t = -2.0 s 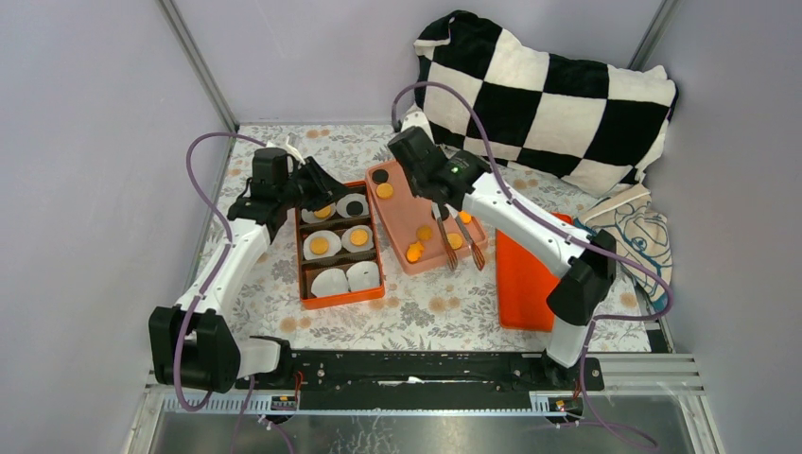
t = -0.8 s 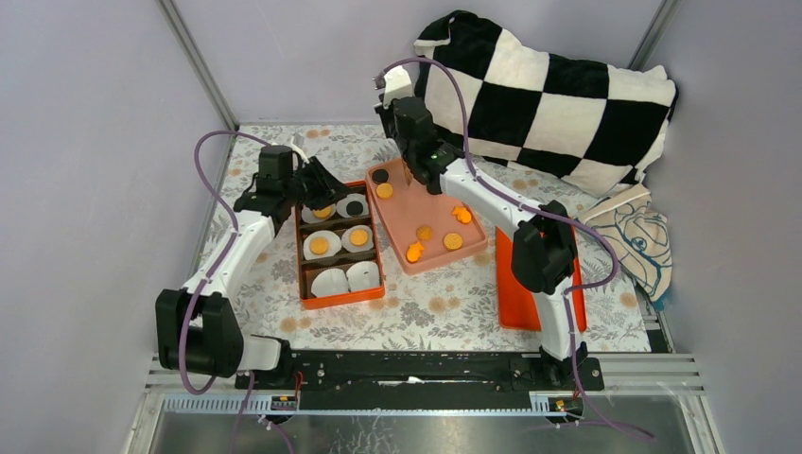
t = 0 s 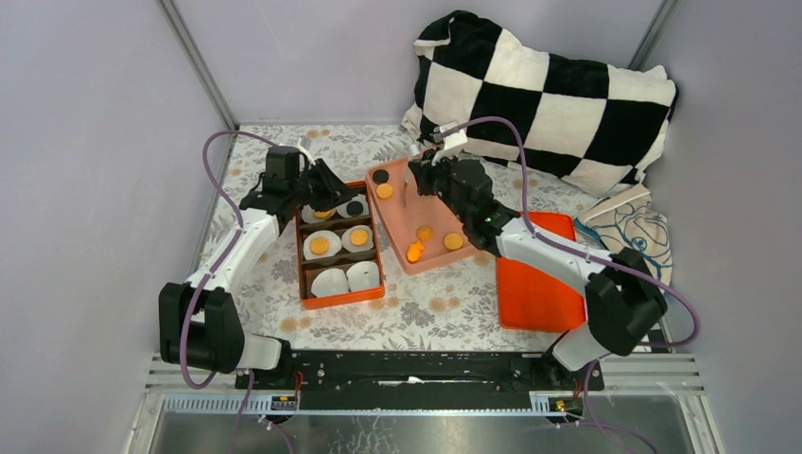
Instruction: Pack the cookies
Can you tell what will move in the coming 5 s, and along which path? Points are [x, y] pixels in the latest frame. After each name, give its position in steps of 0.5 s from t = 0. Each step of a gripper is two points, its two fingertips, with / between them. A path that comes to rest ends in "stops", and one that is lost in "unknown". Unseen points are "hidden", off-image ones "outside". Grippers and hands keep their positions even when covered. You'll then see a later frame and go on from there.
metal tongs with white handles: [416, 192] [407, 230] [418, 253] [414, 259] [412, 258] [411, 257] [412, 253] [414, 248] stops
robot's right gripper: [410, 162]/[410, 162] [432, 253]/[432, 253] [432, 253]/[448, 251] [409, 275]/[428, 270] [411, 255]/[417, 253] [414, 257]/[426, 254] [389, 282]/[399, 278] [379, 293]/[389, 287] [405, 300]/[416, 294] [389, 271]/[412, 263] [404, 258]/[425, 251]

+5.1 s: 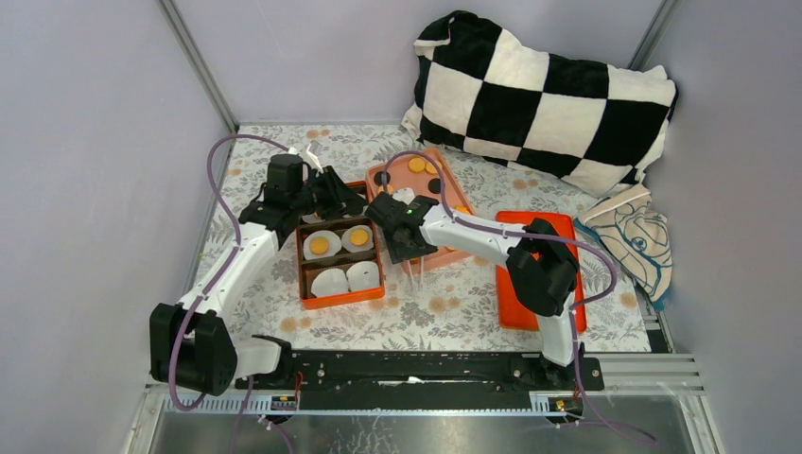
metal tongs with white handles: [415, 243] [415, 242] [415, 233] [421, 219] [425, 210] [438, 209] [445, 207] [449, 204] [449, 200] [409, 264] [400, 288]
round black cookie: [436, 186] [437, 183] [437, 181] hidden hidden hidden hidden hidden hidden [356, 265] [356, 272]
robot's right gripper: [404, 258]/[426, 252] [409, 260]/[428, 255] [416, 259]/[422, 258] [412, 236]/[425, 232] [416, 229]/[429, 224] [437, 232]/[452, 228] [449, 224]/[465, 221] [445, 220]/[455, 218] [441, 218]/[452, 216] [414, 273]/[425, 266] [409, 308]/[418, 299]

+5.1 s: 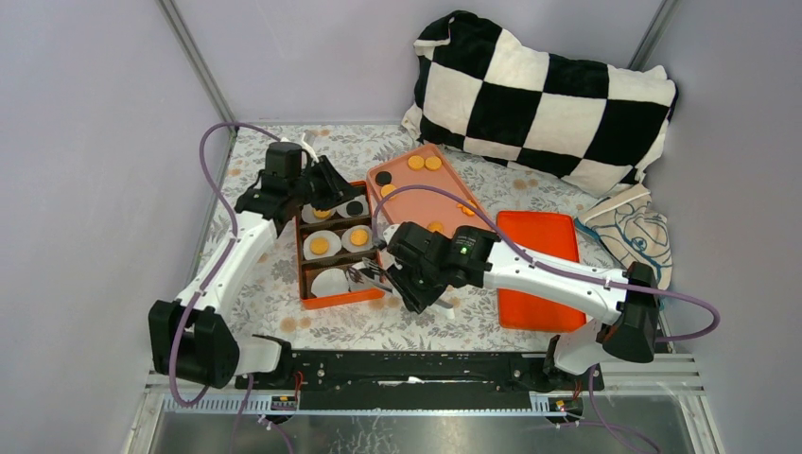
metal tongs with white handles: [400, 290] [398, 294] [384, 318] [369, 351] [367, 355] [372, 349] [378, 344] [378, 296] [423, 234] [434, 211] [431, 209]
robot's right gripper: [410, 307]/[419, 298] [406, 310]/[417, 297] [405, 299]/[420, 285] [406, 328]/[423, 310] [401, 363]/[412, 344] [395, 354]/[401, 344] [401, 350]/[401, 350] [412, 310]/[412, 310] [454, 241]/[454, 241] [450, 219]/[453, 217] [429, 209]/[456, 198]

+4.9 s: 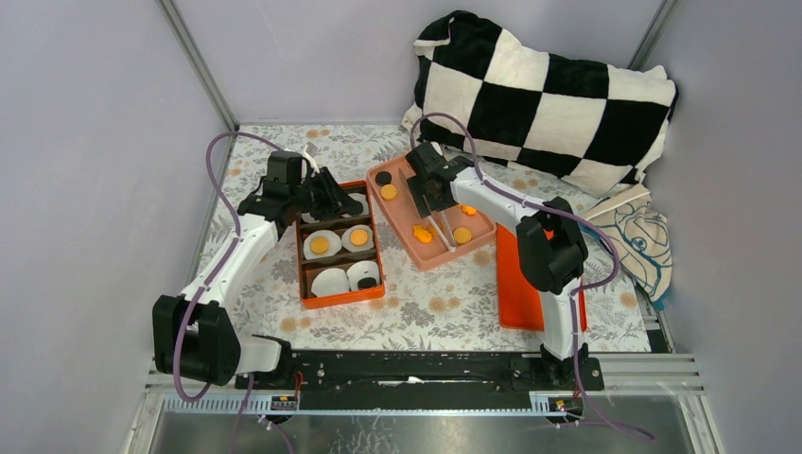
metal tongs with white handles: [431, 209] [430, 209] [428, 211] [427, 189] [432, 208] [418, 208] [411, 209] [414, 214] [418, 223] [417, 229] [411, 228]
robot's left gripper: [353, 207]/[357, 204] [353, 206]/[358, 204] [353, 206]/[358, 204] [359, 204]/[363, 201] [360, 203]/[364, 200] [360, 203]/[364, 200] [360, 203]/[364, 200] [355, 201]/[359, 198] [304, 172]/[306, 168] stops
robot's right gripper: [431, 212]/[458, 201] [421, 210]/[448, 200] [425, 218]/[437, 214] [422, 198]/[436, 194] [423, 217]/[437, 212] [414, 231]/[429, 224] [404, 222]/[418, 216] [416, 217]/[429, 212] [411, 240]/[421, 234] [416, 245]/[425, 239] [414, 246]/[431, 235]

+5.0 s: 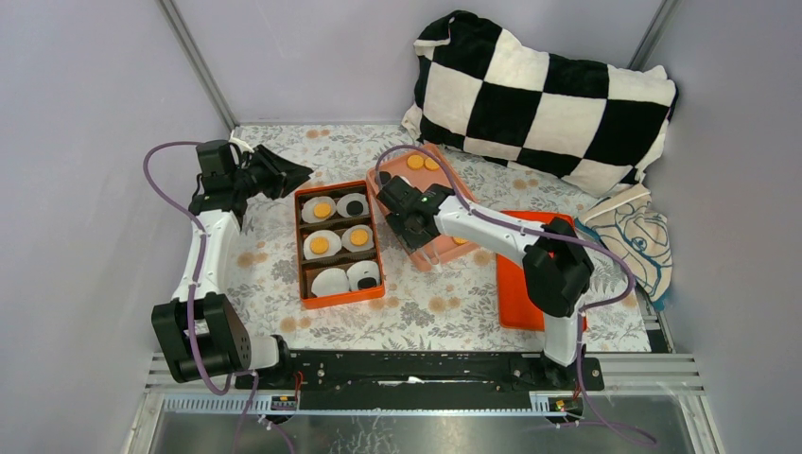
metal tongs with white handles: [411, 228] [414, 224] [406, 233] [372, 282] [361, 294] [364, 282] [368, 268] [438, 215] [449, 203] [445, 208] [444, 208]
round yellow cookie: hidden hidden [377, 200] [332, 259] [320, 278] [323, 282] stops
robot's left gripper: [308, 173]/[311, 168] [309, 173]/[311, 169] [301, 167]/[302, 162] [290, 162]/[292, 157] [290, 162]/[292, 158] [291, 163]/[293, 159] [288, 162]/[291, 157] [311, 161]/[313, 159] [317, 171]/[318, 169] [323, 177]/[325, 176] [339, 180]/[341, 178]
robot's right gripper: [414, 246]/[431, 235] [414, 236]/[424, 230] [406, 226]/[418, 219] [369, 303]/[378, 292] [364, 310]/[372, 298] [363, 309]/[372, 296] [364, 280]/[374, 270] [459, 220]/[465, 218] [441, 213]/[447, 211] [438, 219]/[458, 214] [472, 214]/[495, 213]

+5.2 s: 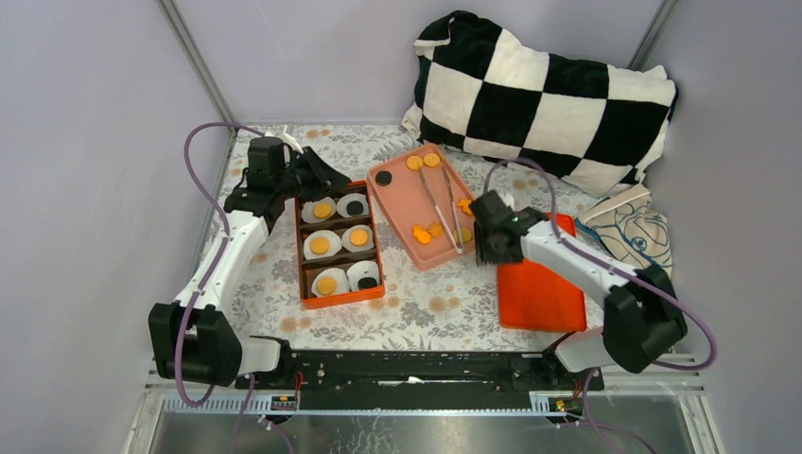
orange box lid: [540, 271] [540, 271] [538, 247] [519, 229] [478, 219] [457, 207] [453, 197] [425, 158] [425, 171] [419, 169] [420, 161]
robot's left gripper: [346, 181]/[349, 179] [349, 181]/[351, 179] [355, 186]/[358, 184] [395, 197]/[407, 190] [426, 196]/[440, 190] [431, 207]/[443, 202] [434, 202]/[436, 202] [402, 149]/[404, 148] [400, 173]/[402, 171] [399, 175]/[400, 173] [386, 151]/[395, 139]
robot's right gripper: [485, 261]/[505, 260] [491, 284]/[497, 284] [509, 270]/[509, 270] [490, 231]/[490, 231] [455, 234]/[455, 234] [427, 226]/[427, 226] [422, 225]/[433, 219] [423, 248]/[443, 230] [430, 237]/[449, 222] [429, 234]/[433, 229] [434, 224]/[439, 221]

